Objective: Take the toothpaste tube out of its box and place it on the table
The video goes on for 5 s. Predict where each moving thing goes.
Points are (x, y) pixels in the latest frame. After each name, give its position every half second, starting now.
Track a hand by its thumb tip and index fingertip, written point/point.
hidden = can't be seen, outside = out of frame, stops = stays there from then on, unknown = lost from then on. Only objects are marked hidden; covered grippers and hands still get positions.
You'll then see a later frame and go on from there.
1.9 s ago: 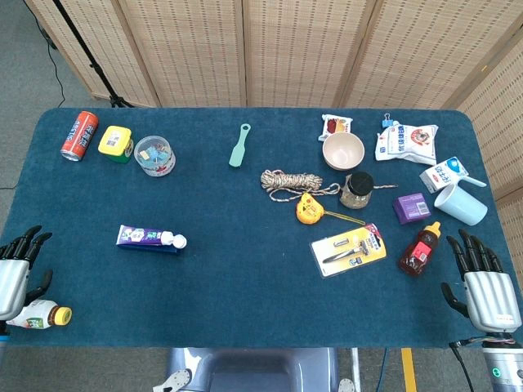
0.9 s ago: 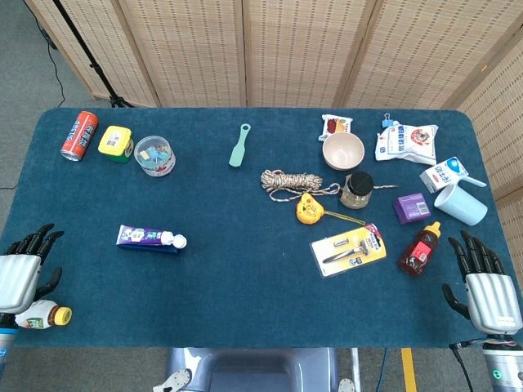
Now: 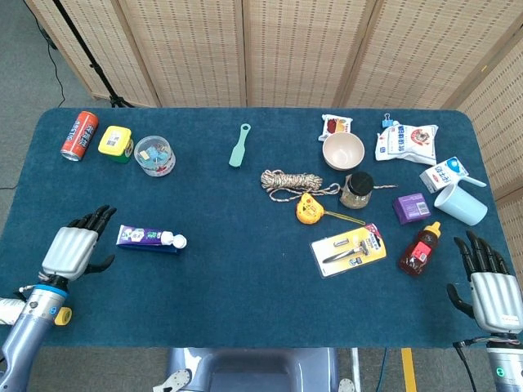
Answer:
purple toothpaste tube: (150, 237) (150, 237) (150, 237) (150, 231) (147, 203) (147, 203) (147, 203) (147, 203) (147, 203) (148, 204) (149, 211)
left robot hand: (113, 256)/(115, 209) (136, 252)/(141, 207) (144, 251)/(150, 206) (148, 241)/(154, 198) (138, 215)/(137, 168) (137, 221)/(141, 190) (147, 215)/(151, 189) (154, 213)/(157, 189) (159, 214)/(163, 193) (162, 215)/(165, 194) (162, 220)/(167, 200)
right robot hand: (449, 286)/(456, 238) (452, 287)/(460, 241) (457, 290)/(467, 243) (460, 293)/(472, 246) (460, 293)/(472, 247) (459, 294)/(470, 247) (458, 294)/(469, 247) (463, 295)/(476, 249) stops

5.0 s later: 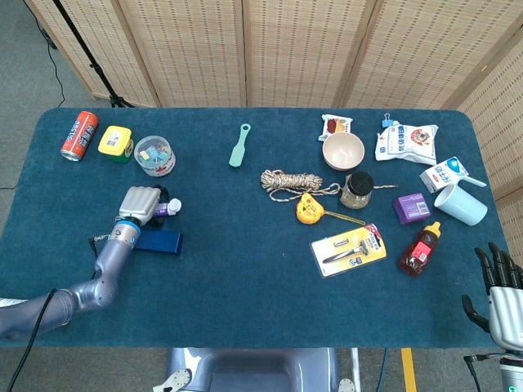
purple toothpaste tube: (149, 211) (149, 211) (149, 211) (149, 212) (149, 212) (148, 213) (148, 213) (149, 208) (147, 201) (147, 196) (156, 202)
left robot hand: (162, 220)/(167, 200) (162, 220)/(170, 198) (163, 221)/(171, 197) (164, 222)/(171, 200) (163, 221)/(170, 201) (162, 222)/(168, 203) (161, 223)/(167, 204) (162, 216)/(166, 199) (160, 208)/(164, 191) (160, 204)/(165, 186) (169, 212)/(177, 194)
right robot hand: (464, 296)/(476, 249) (466, 296)/(478, 249) (467, 296)/(480, 249) (467, 297)/(480, 249) (468, 297)/(483, 250) (469, 297)/(485, 250) (471, 297)/(487, 251) (470, 296)/(487, 250) (461, 288)/(477, 241) (453, 279)/(466, 231) (435, 274)/(446, 226)

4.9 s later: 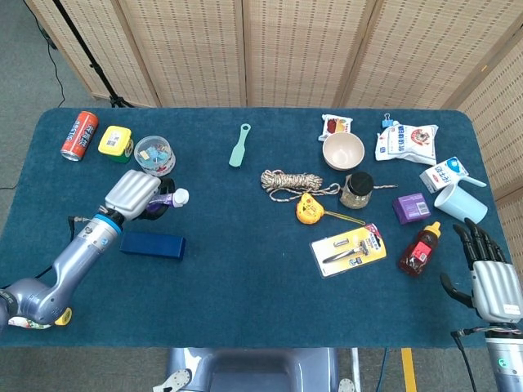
purple toothpaste tube: (152, 198) (174, 218) (198, 228) (217, 230) (229, 229) (240, 229) (250, 229) (255, 227) (257, 227) (257, 227) (253, 224)
left robot hand: (165, 207)/(172, 189) (184, 229)/(196, 211) (205, 239)/(220, 222) (222, 242)/(238, 225) (234, 240)/(250, 224) (245, 238)/(260, 223) (255, 237)/(270, 222) (260, 236)/(275, 220) (263, 236)/(277, 220) (262, 235)/(276, 219) (259, 233)/(273, 216)
right robot hand: (442, 274)/(454, 225) (409, 273)/(411, 227) (378, 275)/(373, 230) (356, 275)/(346, 234) (341, 274)/(329, 234) (330, 273)/(315, 231) (319, 272)/(303, 228) (310, 271)/(292, 228) (305, 271)/(287, 229) (307, 271)/(290, 230) (311, 272)/(293, 232)

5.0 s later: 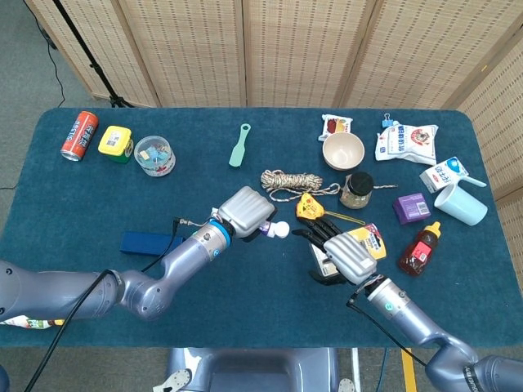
purple toothpaste tube: (253, 224) (250, 224) (250, 225) (253, 226) (256, 226) (255, 225) (252, 224) (251, 224) (245, 220) (240, 215) (243, 214)
left robot hand: (259, 233)/(273, 216) (257, 233)/(271, 217) (256, 234)/(270, 218) (259, 235)/(273, 219) (263, 234)/(276, 218) (262, 233)/(276, 217) (261, 233)/(276, 216) (260, 232)/(275, 216) (255, 228)/(270, 211) (250, 222)/(264, 205) (253, 221)/(266, 204)
right robot hand: (311, 272)/(293, 232) (313, 270)/(295, 229) (311, 269)/(293, 227) (305, 269)/(288, 227) (305, 271)/(287, 230) (306, 271)/(288, 232) (304, 273)/(287, 235) (308, 270)/(291, 226) (316, 264)/(304, 217) (328, 257)/(328, 204) (347, 241)/(344, 190)

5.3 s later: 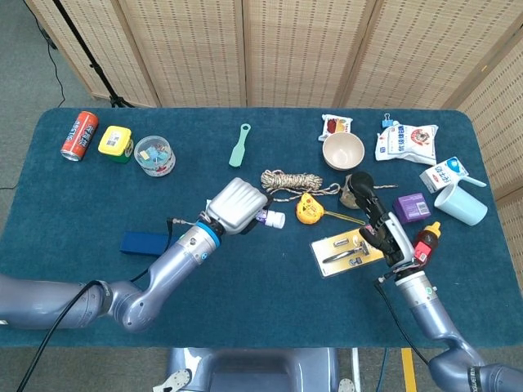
purple toothpaste tube: (246, 214) (257, 216) (263, 220) (278, 223) (291, 225) (301, 228) (304, 229) (305, 229) stops
left robot hand: (256, 222)/(270, 204) (267, 223)/(280, 205) (274, 228)/(287, 210) (289, 231)/(301, 213) (302, 233)/(315, 215) (312, 235)/(324, 218) (316, 237)/(328, 220) (317, 236)/(329, 219) (319, 234)/(331, 217) stops
right robot hand: (361, 229)/(351, 183) (366, 225)/(350, 181) (356, 221)/(347, 185) (356, 209)/(345, 180) (354, 208)/(343, 180) (349, 209)/(339, 182) (338, 212)/(333, 185) (338, 207)/(334, 182) (340, 200)/(333, 181) (340, 195)/(335, 177) (341, 194)/(336, 175)

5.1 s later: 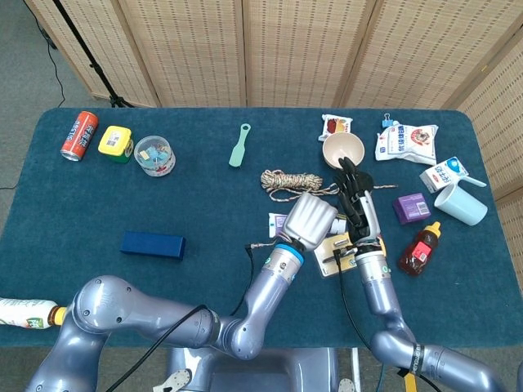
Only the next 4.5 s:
purple toothpaste tube: (307, 225) (308, 224) (310, 226) (308, 226) (287, 228) (260, 230) (247, 232) (244, 238) stops
left robot hand: (322, 233)/(333, 216) (321, 231)/(333, 214) (322, 233)/(333, 215) (322, 234)/(334, 216) (301, 235)/(312, 215) (274, 236)/(285, 214) (261, 238)/(271, 216) (246, 237)/(260, 209) (209, 228)/(224, 198) (145, 221)/(157, 194)
right robot hand: (342, 194)/(336, 175) (338, 202)/(333, 179) (336, 204)/(333, 181) (341, 202)/(338, 179) (350, 199)/(345, 178) (360, 196)/(352, 176) (361, 199)/(358, 173) (363, 203)/(368, 173) (358, 216)/(379, 171) (368, 232)/(392, 175)

